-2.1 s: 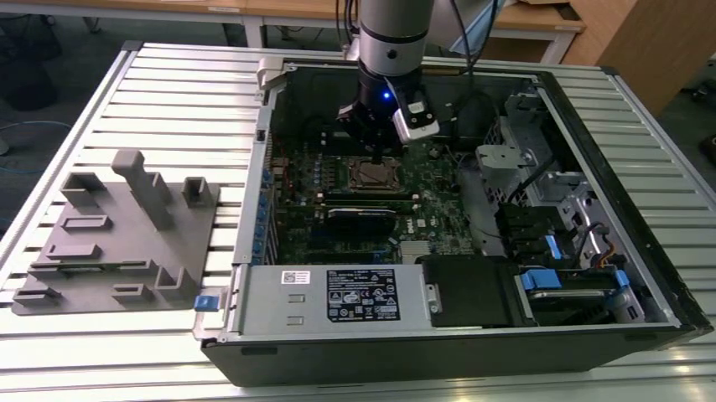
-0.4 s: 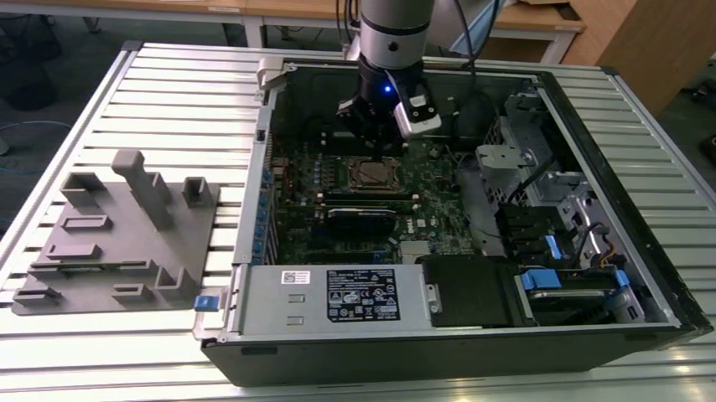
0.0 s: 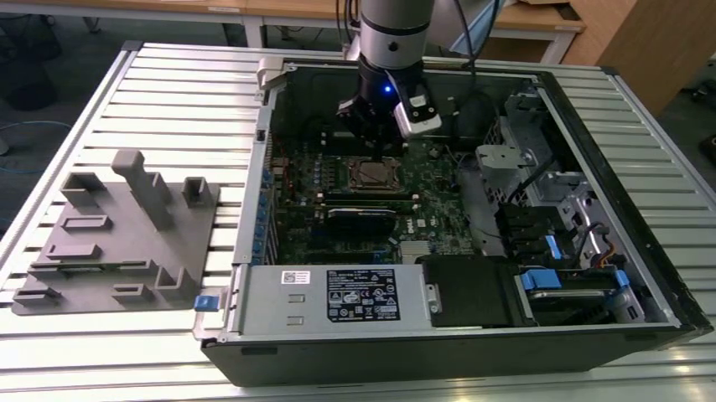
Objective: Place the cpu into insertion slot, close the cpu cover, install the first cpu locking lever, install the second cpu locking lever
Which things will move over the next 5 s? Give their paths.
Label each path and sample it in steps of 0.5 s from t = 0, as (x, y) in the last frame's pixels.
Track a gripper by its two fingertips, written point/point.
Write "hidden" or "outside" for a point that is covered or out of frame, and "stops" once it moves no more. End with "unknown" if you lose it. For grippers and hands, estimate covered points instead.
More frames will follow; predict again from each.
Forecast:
gripper: (379, 163)/(379, 163) (379, 167)/(379, 167) (380, 172)/(380, 172) (380, 175)/(380, 175) (381, 177)/(381, 177) (381, 179)/(381, 179) (381, 179)/(381, 179) (378, 179)/(378, 179) (375, 183)/(375, 183) (373, 186)/(373, 186) (371, 189)/(371, 189)

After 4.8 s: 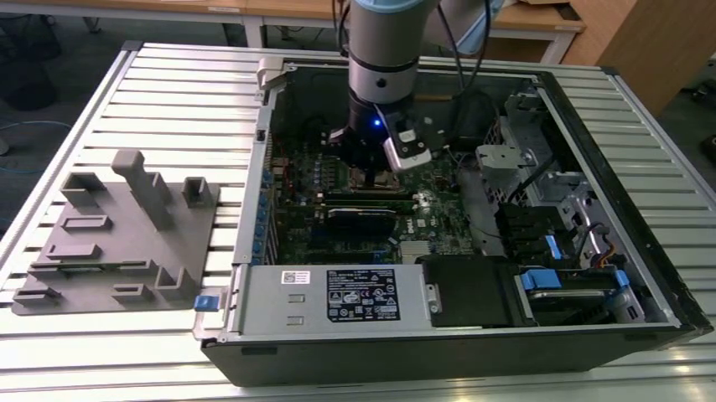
gripper: (372, 189)/(372, 189) (370, 190)/(369, 190) (368, 192)/(368, 192) (366, 194)/(366, 194) (364, 196)/(363, 196) (363, 197)/(362, 197) (363, 197)/(362, 197) (363, 197)/(362, 197) (361, 196)/(361, 196) (358, 195)/(358, 195) (355, 195)/(354, 195)

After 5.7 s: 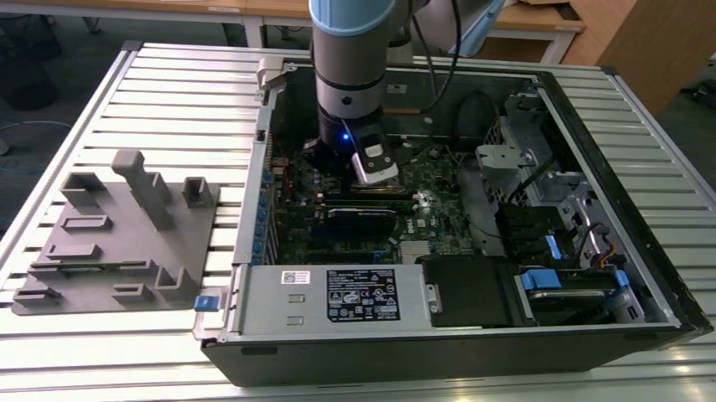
gripper: (350, 196)/(350, 196) (348, 195)/(348, 195) (348, 193)/(348, 193) (348, 191)/(347, 191) (347, 189)/(347, 189) (347, 189)/(347, 189) (348, 184)/(348, 184) (349, 176)/(348, 176) (349, 169)/(349, 169) (353, 168)/(353, 168) (361, 168)/(361, 168)

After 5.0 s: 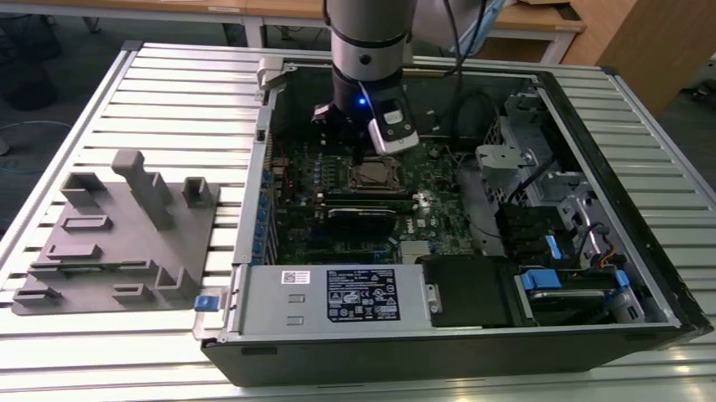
gripper: (361, 168)/(361, 168) (369, 168)/(369, 168) (374, 170)/(374, 170) (375, 175)/(375, 175) (375, 180)/(375, 180) (375, 184)/(375, 184) (373, 188)/(373, 188) (372, 192)/(372, 192) (369, 193)/(369, 193) (361, 194)/(361, 194) (357, 195)/(357, 195)

